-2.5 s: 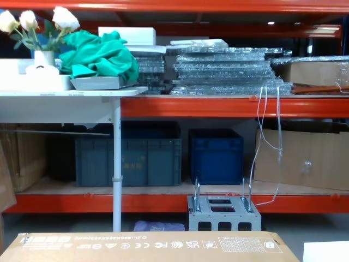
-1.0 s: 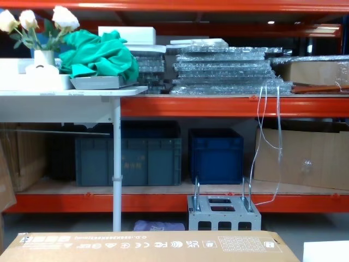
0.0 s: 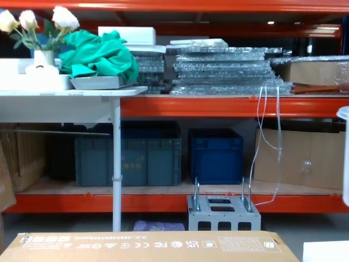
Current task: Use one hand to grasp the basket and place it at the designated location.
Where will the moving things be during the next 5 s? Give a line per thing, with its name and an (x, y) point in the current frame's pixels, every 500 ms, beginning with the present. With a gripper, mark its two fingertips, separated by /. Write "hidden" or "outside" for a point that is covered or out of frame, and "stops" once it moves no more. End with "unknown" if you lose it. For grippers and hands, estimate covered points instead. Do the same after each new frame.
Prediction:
clear plastic basket with brown handle: (346, 156) (323, 164) (304, 175) (287, 187) (264, 194) (240, 203) (226, 212) (220, 222) (214, 233) (207, 243) (207, 246)
black two-finger gripper: outside outside (339, 138)/(348, 137) (305, 146)/(315, 146) (267, 153)/(275, 152) (230, 173)/(236, 171) (215, 199)/(219, 196) (216, 220)/(219, 217) (216, 241)/(219, 237) (216, 261)/(219, 258) (220, 261)/(221, 260)

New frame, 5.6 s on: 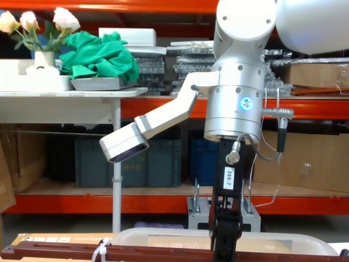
black two-finger gripper: (224, 261)/(225, 261) (225, 261)/(226, 261) (225, 261)/(225, 261) (226, 261)/(224, 261) (221, 261)/(217, 252) (219, 236)/(213, 220) (219, 205)/(213, 186) (221, 197)/(215, 179) (221, 197)/(215, 179) (223, 211)/(217, 191) (226, 229)/(218, 207)

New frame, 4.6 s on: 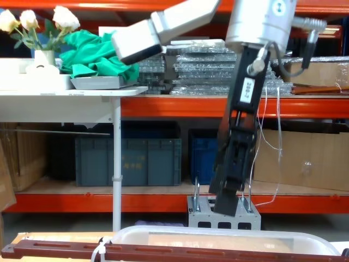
black two-finger gripper: (224, 214)/(218, 194) (227, 233)/(219, 211) (230, 250)/(221, 226) (233, 260)/(223, 236) (235, 261)/(224, 240) (236, 261)/(224, 249) (237, 261)/(224, 260) (241, 261)/(227, 261) (242, 261)/(229, 261) (240, 261)/(231, 261) (237, 261)/(233, 261)

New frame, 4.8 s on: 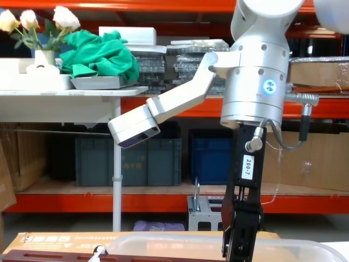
clear plastic basket with brown handle: (207, 251) (207, 251) (207, 251) (212, 245) (214, 232) (217, 221) (222, 209) (229, 200) (238, 195) (250, 193) (262, 192)
black two-finger gripper: (237, 261)/(233, 261) (237, 261)/(233, 261) (238, 261)/(234, 261) (241, 261)/(238, 261) (240, 241)/(237, 237) (237, 218)/(234, 212) (235, 192)/(233, 188) (240, 172)/(240, 169) (251, 158)/(252, 156) (266, 153)/(267, 151) (289, 148)/(292, 147)

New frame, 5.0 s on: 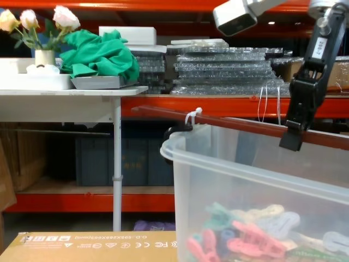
clear plastic basket with brown handle: (262, 192) (279, 193) (297, 195) (315, 197) (326, 198) hidden hidden hidden hidden hidden hidden
black two-finger gripper: (289, 148)/(292, 147) (320, 153)/(323, 151) (339, 155)/(342, 153) outside outside outside outside outside outside outside outside

